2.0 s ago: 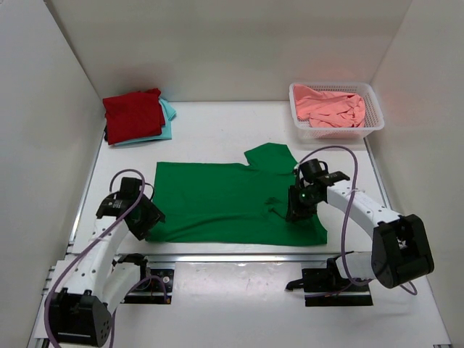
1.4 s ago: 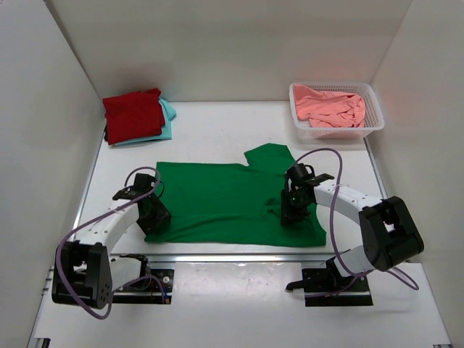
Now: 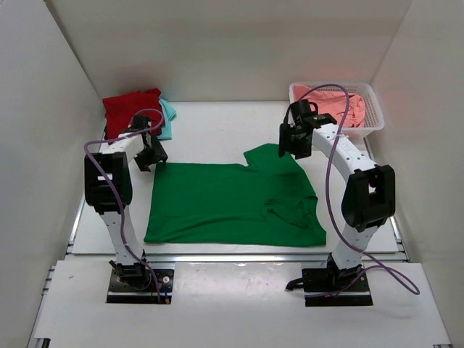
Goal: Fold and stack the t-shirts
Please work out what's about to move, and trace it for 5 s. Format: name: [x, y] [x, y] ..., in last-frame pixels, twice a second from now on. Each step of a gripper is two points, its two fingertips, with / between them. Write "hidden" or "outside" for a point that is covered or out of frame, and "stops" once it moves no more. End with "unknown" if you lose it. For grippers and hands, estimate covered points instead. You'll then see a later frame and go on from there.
green t-shirt: [238, 201] [238, 201] [238, 201] [238, 201] [238, 201] [238, 203] [236, 213] stops
robot's left gripper: [150, 170]/[163, 163] [158, 164]/[158, 164] [161, 166]/[161, 166] [162, 168]/[162, 168] [161, 167]/[161, 167] [157, 173]/[157, 173] [151, 188]/[151, 188] [150, 195]/[150, 195] [149, 199]/[149, 199] [142, 208]/[157, 198] [174, 205]/[188, 200]
robot's right gripper: [281, 156]/[296, 157] [282, 154]/[297, 156] [287, 152]/[304, 155] [285, 154]/[288, 154] [284, 151]/[286, 151] [298, 155]/[300, 155] [301, 187]/[303, 187] [301, 196]/[303, 196] [303, 203]/[305, 204] [303, 216]/[310, 218] [293, 222]/[300, 223]

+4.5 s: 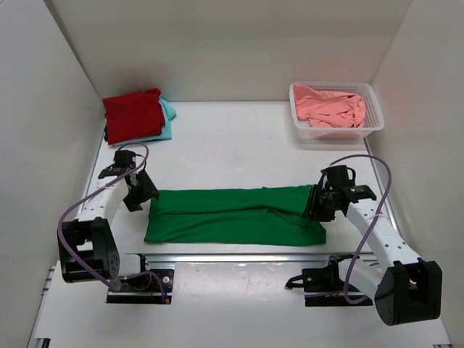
green t-shirt: [236, 216] [236, 216] [224, 195] [221, 193] [221, 192] [226, 184] [229, 180] stops
robot's left gripper: [142, 207]/[157, 198] [174, 205]/[188, 200] [190, 228]/[203, 224] [198, 179]/[209, 171] [218, 161]/[229, 156] [220, 152]/[230, 147] [211, 146]/[220, 138] [216, 143]/[228, 134] [196, 235]/[211, 230] [204, 238]/[212, 236] [204, 249]/[204, 249]
robot's right gripper: [303, 216]/[310, 218] [293, 222]/[300, 223] [250, 142]/[256, 142] [254, 154]/[258, 154] [211, 227]/[213, 226] [235, 220]/[237, 219] [250, 219]/[252, 217] [254, 203]/[264, 197] [257, 243]/[270, 242] [253, 242]/[258, 243] [261, 255]/[263, 255]

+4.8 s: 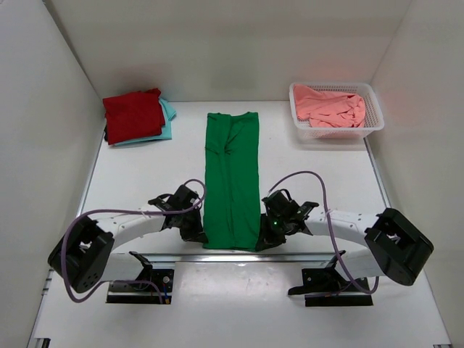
green t-shirt: [232, 183] [232, 175] [232, 168] [233, 163] [233, 163] [233, 163] [233, 179] [236, 191] [241, 182] [244, 171] [247, 169]
robot's left gripper: [207, 241]/[207, 241] [205, 234]/[205, 234] [209, 179]/[209, 179] [203, 165]/[214, 155] [196, 188]/[207, 177] [204, 202]/[210, 197] [206, 207]/[206, 207] [203, 234]/[203, 234] [216, 171]/[216, 171] [215, 143]/[225, 131] [212, 163]/[227, 153]
robot's right gripper: [256, 248]/[258, 249] [259, 242]/[261, 242] [257, 180]/[258, 180] [256, 164]/[262, 166] [266, 180]/[277, 183] [255, 199]/[264, 201] [259, 212]/[261, 212] [266, 246]/[267, 247] [266, 189]/[267, 190] [279, 150]/[286, 154] [281, 156]/[292, 161]

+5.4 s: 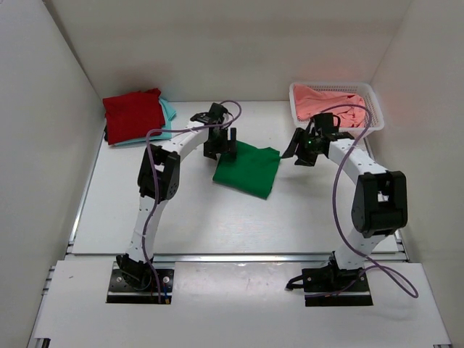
green t-shirt: [247, 169] [234, 168] [199, 133] [162, 102] [140, 98] [135, 95] [132, 98] [133, 103] stops
robot's left gripper: [217, 159]/[234, 158] [220, 163]/[220, 163] [168, 105]/[169, 105] [137, 91]/[138, 91] [124, 91]/[125, 91] [112, 89]/[113, 89] [104, 99]/[117, 87] [128, 112]/[140, 102] [133, 126]/[146, 115] [157, 147]/[172, 133] [177, 150]/[194, 141]
robot's right gripper: [284, 156]/[295, 162] [289, 158]/[300, 165] [278, 167]/[289, 173] [269, 172]/[279, 176] [265, 164]/[275, 169] [262, 162]/[272, 167] [258, 165]/[268, 170] [256, 162]/[266, 167] [259, 169]/[269, 175] [281, 166]/[301, 178] [286, 172]/[306, 183]

